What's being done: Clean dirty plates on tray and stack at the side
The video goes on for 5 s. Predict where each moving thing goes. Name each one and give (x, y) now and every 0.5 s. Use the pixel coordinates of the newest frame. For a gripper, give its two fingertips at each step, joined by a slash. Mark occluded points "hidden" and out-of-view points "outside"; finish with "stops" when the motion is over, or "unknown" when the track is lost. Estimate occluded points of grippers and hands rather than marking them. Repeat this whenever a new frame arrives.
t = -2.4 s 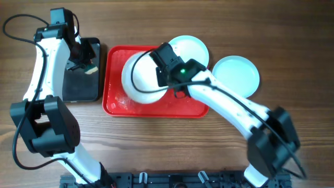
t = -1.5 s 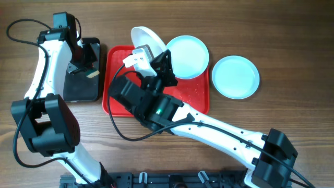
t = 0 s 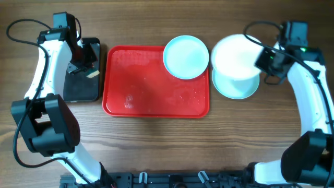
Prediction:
white plate: (237, 57) (236, 69) (236, 77) stops
light blue plate: (186, 57) (186, 57) (186, 57) (186, 57) (186, 57) (183, 57) (184, 58) (184, 58) (184, 58) (181, 60) (171, 65)
robot's right gripper: (264, 65)/(264, 65) (255, 80)/(267, 87) (226, 50)/(238, 55) (203, 54)/(212, 57) (201, 60)/(209, 62) (198, 62)/(204, 63) (196, 68)/(203, 69) (192, 69)/(199, 70) (194, 77)/(197, 78) (194, 77)/(200, 79) (180, 85)/(184, 85)

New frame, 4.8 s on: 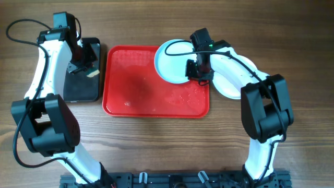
light blue plate: (176, 61) (162, 70) (153, 75) (153, 75) (152, 76) (151, 78) (151, 78) (150, 79) (147, 81) stops
green and yellow sponge: (92, 72) (92, 72) (92, 72) (99, 71) (112, 70) (130, 75) (140, 79) (142, 83) (139, 88) (144, 92) (144, 89)
robot's left gripper: (91, 68)/(91, 68) (91, 68)/(91, 68) (91, 68)/(91, 68) (98, 67)/(98, 67) (112, 65)/(112, 65) (132, 73)/(132, 73) (143, 73)/(143, 73) (156, 76)/(156, 76) (148, 85)/(149, 85) (142, 89)/(142, 89) (158, 86)/(158, 86)
robot's right gripper: (189, 78)/(194, 79) (170, 92)/(175, 92) (173, 76)/(178, 77) (173, 73)/(175, 74) (173, 75)/(173, 75) (173, 78)/(173, 78) (172, 78)/(173, 78) (172, 78)/(173, 78) (169, 80)/(169, 80) stops

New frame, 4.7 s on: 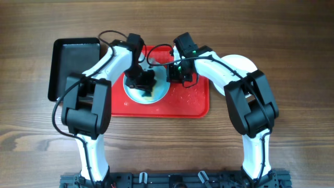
green and yellow sponge: (148, 93) (141, 86) (138, 83) (147, 91) (153, 81) (130, 83) (134, 80) (138, 77) (132, 75) (117, 73) (114, 71)
robot's left gripper: (154, 91)/(154, 91) (155, 76)/(155, 76) (134, 83)/(134, 83) (156, 91)/(156, 91) (155, 75)/(155, 75) (125, 84)/(126, 84) (148, 92)/(148, 92) (155, 76)/(155, 76) (130, 73)/(130, 73) (105, 67)/(105, 67) (116, 67)/(116, 67)
robot's right gripper: (167, 80)/(168, 80) (167, 78)/(167, 78) (164, 81)/(164, 81) (163, 82)/(164, 82) (166, 79)/(166, 80) (162, 82)/(162, 82) (164, 81)/(164, 82) (164, 81)/(164, 81) (164, 81)/(164, 81) (164, 82)/(164, 82) (175, 82)/(176, 82)

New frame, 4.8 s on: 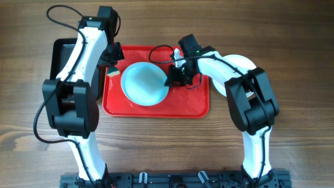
light blue plate: (145, 84) (158, 71) (171, 59) (179, 52) (174, 55) (174, 69) (219, 68) (235, 75) stops
green and yellow sponge: (113, 71) (115, 71) (117, 71) (117, 71) (117, 71) (117, 71) (117, 71) (113, 69) (90, 64) (77, 72) (81, 76)
robot's left gripper: (112, 67)/(113, 67) (117, 67)/(117, 67) (117, 67)/(117, 67) (117, 67)/(117, 67) (117, 67)/(117, 67) (117, 67)/(117, 67) (117, 67)/(117, 67) (116, 67)/(116, 67) (83, 59)/(83, 59) (78, 71)/(80, 70) (67, 77)/(91, 71)
robot's right gripper: (167, 85)/(167, 85) (183, 68)/(183, 68) (193, 59)/(193, 59) (192, 53)/(192, 53) (186, 57)/(187, 57) (197, 63)/(197, 63) (259, 65)/(260, 65) (258, 84)/(259, 85) (239, 65)/(259, 77) (207, 69)/(228, 74) (210, 60)/(233, 65)

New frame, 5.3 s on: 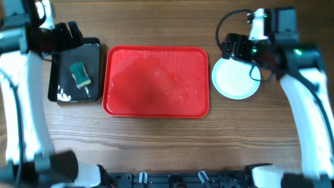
robot's left gripper: (52, 45)/(81, 37) (50, 42)/(80, 34) (50, 42)/(80, 34) (50, 42)/(80, 34) (50, 42)/(80, 34) (50, 42)/(80, 34) (50, 43)/(80, 35) (53, 36)/(86, 32) (83, 84)/(112, 86) (87, 96)/(116, 98) (91, 98)/(118, 101)
robot's right gripper: (222, 43)/(249, 47) (250, 46)/(285, 46) (253, 39)/(289, 39) (232, 90)/(259, 87) (230, 97)/(256, 94) stops

